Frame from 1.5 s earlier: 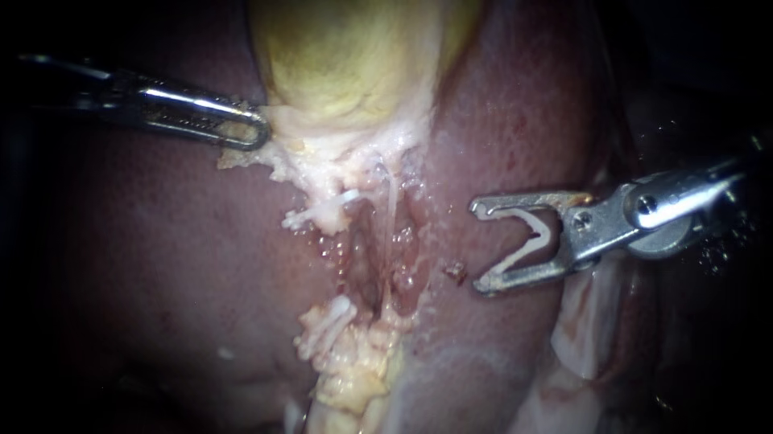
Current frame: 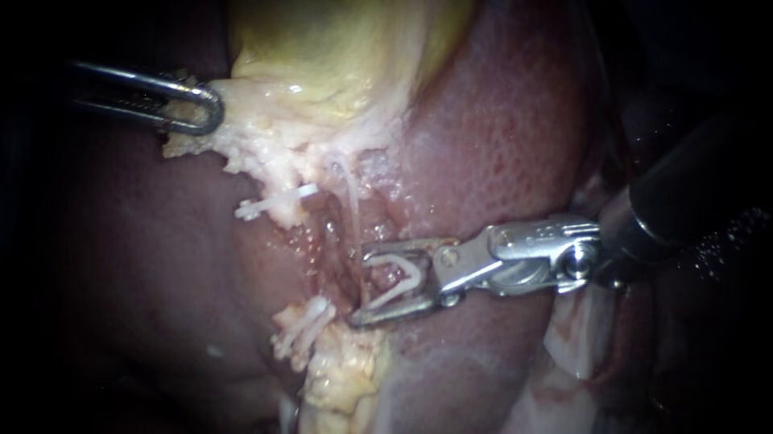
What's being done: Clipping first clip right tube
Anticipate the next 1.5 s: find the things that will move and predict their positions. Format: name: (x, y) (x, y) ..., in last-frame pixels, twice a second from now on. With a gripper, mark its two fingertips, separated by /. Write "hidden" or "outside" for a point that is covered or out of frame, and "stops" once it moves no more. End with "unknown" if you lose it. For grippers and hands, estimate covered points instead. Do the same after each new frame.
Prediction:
white plastic clip: (391, 280) (362, 307) (365, 325) (362, 322)
right gripper: (362, 250)/(353, 321) (320, 282)/(329, 347) (316, 324)/(320, 346) (314, 322)/(316, 338)

